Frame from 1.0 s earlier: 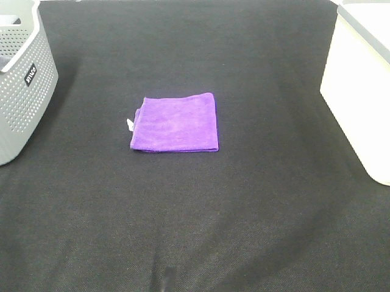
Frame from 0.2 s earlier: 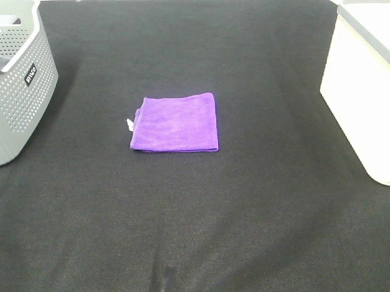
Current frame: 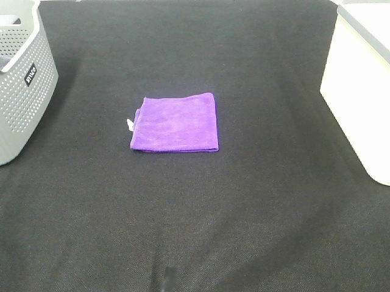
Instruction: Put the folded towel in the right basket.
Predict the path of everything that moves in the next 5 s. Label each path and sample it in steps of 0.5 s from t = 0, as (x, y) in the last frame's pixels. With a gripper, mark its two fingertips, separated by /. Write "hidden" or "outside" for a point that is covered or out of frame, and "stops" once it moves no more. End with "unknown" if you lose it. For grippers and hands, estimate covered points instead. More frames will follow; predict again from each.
black robot gripper: outside outside outside outside outside outside outside outside (196, 72)/(233, 96) (200, 110)/(231, 129) (180, 114)/(208, 128)

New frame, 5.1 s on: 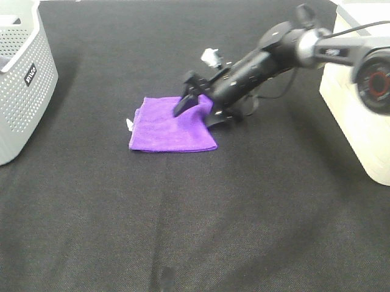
folded purple towel: (172, 124) (178, 108) (216, 54) (251, 2) hidden hidden hidden hidden hidden hidden hidden
black robot gripper: (175, 115)/(202, 128) (179, 97)/(196, 101) (190, 70)/(201, 72) outside outside outside outside outside outside outside outside

